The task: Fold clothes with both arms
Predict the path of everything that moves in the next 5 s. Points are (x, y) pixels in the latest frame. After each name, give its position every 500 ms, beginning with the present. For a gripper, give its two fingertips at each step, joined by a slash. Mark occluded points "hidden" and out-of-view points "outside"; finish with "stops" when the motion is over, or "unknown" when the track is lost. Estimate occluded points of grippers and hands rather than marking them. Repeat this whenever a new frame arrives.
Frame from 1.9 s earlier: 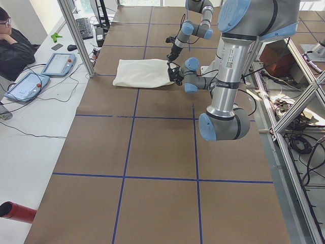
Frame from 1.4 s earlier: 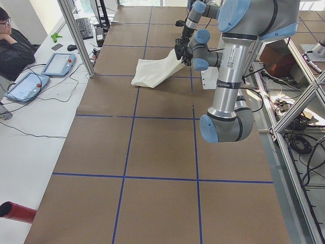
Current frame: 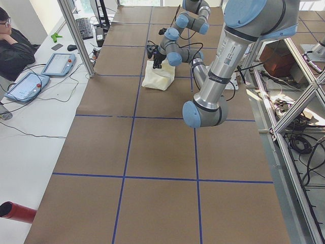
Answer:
robot's left gripper: (153, 69)/(153, 68) (148, 76)/(148, 75) (148, 78)/(148, 77) (149, 77)/(148, 74) (149, 79)/(151, 69) stops
robot's right gripper: (161, 58)/(161, 58) (155, 62)/(156, 62) (153, 62)/(153, 61) (150, 61)/(152, 59) (154, 65)/(158, 59) (156, 70)/(158, 62) (148, 66)/(150, 59) (134, 61)/(137, 53) (134, 61)/(137, 55) (140, 67)/(143, 62) (142, 67)/(144, 65)

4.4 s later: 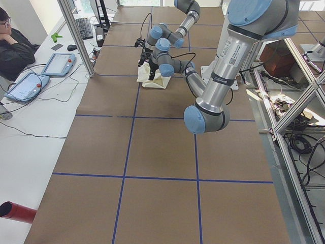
robot's right gripper: (139, 67)/(143, 61) (142, 67)/(144, 65) (143, 66)/(143, 66) (139, 63)/(139, 63) (138, 62)/(138, 62) (139, 67)/(143, 62) (142, 69)/(146, 64) (140, 64)/(140, 64) (137, 61)/(137, 61) (135, 60)/(136, 59) (130, 54)/(133, 48)

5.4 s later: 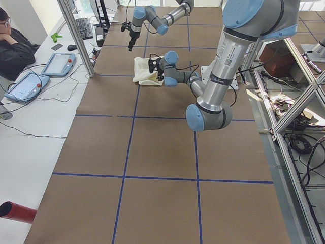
robot's left gripper: (157, 78)/(156, 67) (159, 77)/(157, 66) (153, 79)/(150, 68) (154, 78)/(152, 67) (159, 78)/(158, 68) (163, 79)/(163, 71) (165, 77)/(165, 76) (166, 80)/(166, 79) (167, 82)/(167, 81) (167, 82)/(167, 79) (168, 77)/(168, 66)

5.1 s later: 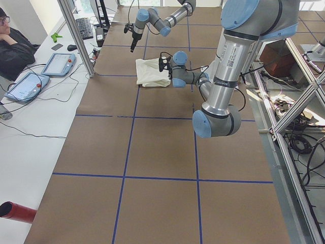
robot's left gripper: (169, 76)/(168, 64) (165, 78)/(164, 67) (166, 83)/(165, 72) (168, 84)/(167, 73) (166, 79)/(165, 68) (155, 77)/(155, 66) (142, 79)/(145, 69) (135, 97)/(143, 88) (138, 137)/(147, 124) (148, 178)/(156, 161) (150, 186)/(158, 168)
robot's right gripper: (132, 52)/(135, 46) (132, 52)/(135, 46) (132, 52)/(135, 46) (132, 52)/(135, 46) (132, 52)/(135, 46) (131, 49)/(134, 43) (134, 28)/(135, 22) (145, 5)/outside outside outside outside

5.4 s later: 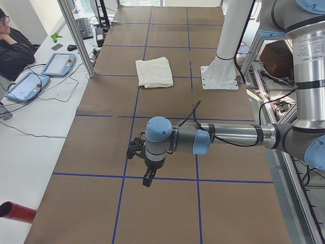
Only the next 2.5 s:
robot's left gripper: (149, 184)/(157, 167) (156, 182)/(161, 163) (155, 179)/(160, 161) stops

